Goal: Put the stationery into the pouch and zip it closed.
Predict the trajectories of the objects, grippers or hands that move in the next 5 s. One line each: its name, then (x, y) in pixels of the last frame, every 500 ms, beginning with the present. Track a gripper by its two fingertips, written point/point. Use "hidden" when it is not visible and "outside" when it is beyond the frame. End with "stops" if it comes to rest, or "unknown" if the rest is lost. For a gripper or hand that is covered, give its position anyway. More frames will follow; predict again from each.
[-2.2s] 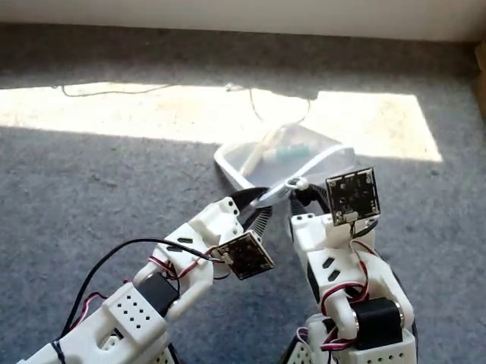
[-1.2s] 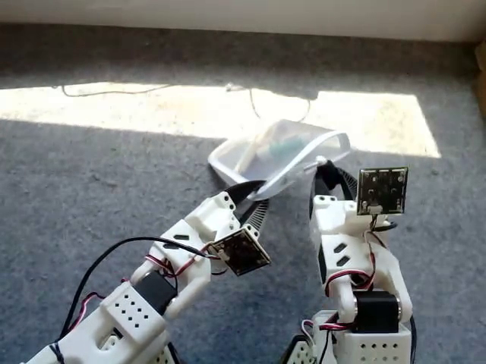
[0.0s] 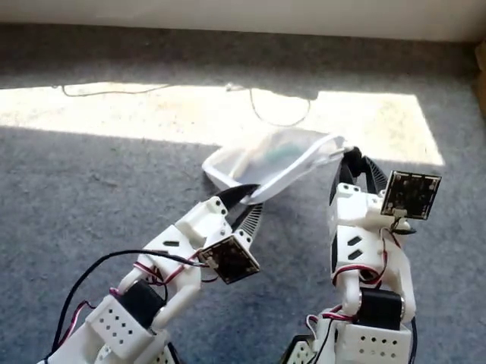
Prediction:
clear zipper pouch: (274, 163) (260, 167) (338, 174) (319, 176) (300, 180) (298, 179) (298, 180) (296, 183) (291, 187) (289, 186) (282, 183)
green and white glue stick: (278, 154) (263, 161) (342, 156) (323, 160) (300, 170) (298, 169) (297, 170) (295, 172) (292, 176) (291, 176) (285, 174)
cream pen: (245, 158) (230, 164) (306, 171) (290, 174) (271, 177) (269, 176) (268, 177) (268, 178) (266, 179) (264, 178) (259, 177)
left gripper: (260, 184)/(264, 192) (241, 187)/(246, 196) (197, 170)/(198, 172) (221, 182)/(250, 201) (228, 183)/(267, 213) (240, 196)/(278, 229) (247, 199)/(284, 233) (249, 195)/(286, 227) (251, 198)/(282, 225) (256, 203)/(265, 216) (258, 205)/(263, 214)
right gripper: (345, 153)/(357, 152) (348, 149)/(362, 149) (406, 151)/(421, 152) (353, 155)/(370, 153) (304, 165)/(321, 160) (301, 166)/(319, 161) (301, 170)/(319, 165) (299, 177)/(316, 172) (291, 189)/(309, 185) (296, 189)/(315, 184) (325, 173)/(343, 168)

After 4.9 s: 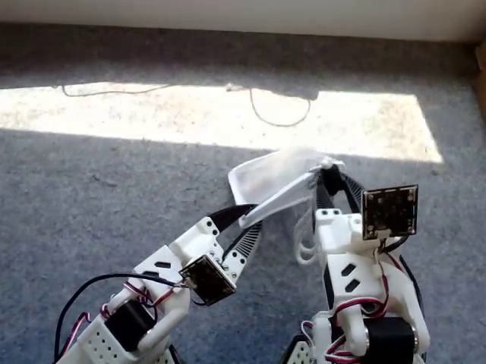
clear zipper pouch: (284, 184) (276, 182) (272, 181) (269, 180) (264, 177) (257, 173) (235, 150) (212, 143) (201, 154) (211, 174) (219, 190)
green and white glue stick: (286, 174) (278, 174) (275, 174) (273, 173) (268, 171) (259, 166) (238, 147) (216, 138) (207, 146) (221, 167) (232, 185)
cream pen: (261, 177) (252, 174) (250, 173) (248, 172) (245, 169) (239, 166) (220, 151) (195, 144) (181, 149) (188, 160) (194, 169)
left gripper: (258, 204)/(263, 213) (257, 207)/(262, 216) (252, 204)/(257, 214) (246, 201)/(251, 211) (239, 197)/(245, 206) (229, 191)/(236, 199) (205, 168)/(213, 176) (197, 162)/(204, 171) (199, 168)/(211, 181) (201, 176)/(227, 196) (203, 182)/(234, 203)
right gripper: (320, 176)/(337, 171) (349, 161)/(366, 157) (366, 165)/(381, 163) (384, 170)/(397, 170) (393, 177)/(408, 177) (390, 186)/(412, 185) (339, 200)/(379, 192) (319, 206)/(365, 194) stops

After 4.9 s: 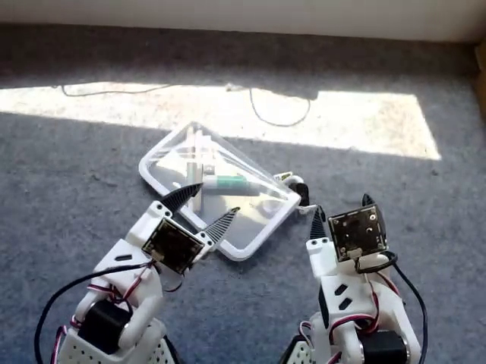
left gripper: (204, 183)/(240, 208) (202, 180)/(211, 186) (170, 173)/(173, 175) (152, 193)/(156, 194) (147, 216)/(151, 217) (152, 231)/(156, 232) (156, 239)/(160, 239) (149, 242)/(152, 242) (144, 242)/(147, 243) stops
right gripper: (319, 206)/(365, 194) (325, 201)/(346, 195) (327, 199)/(341, 195) (320, 214)/(332, 214) (318, 237)/(329, 237) (315, 247)/(326, 247) (312, 250)/(323, 250) stops

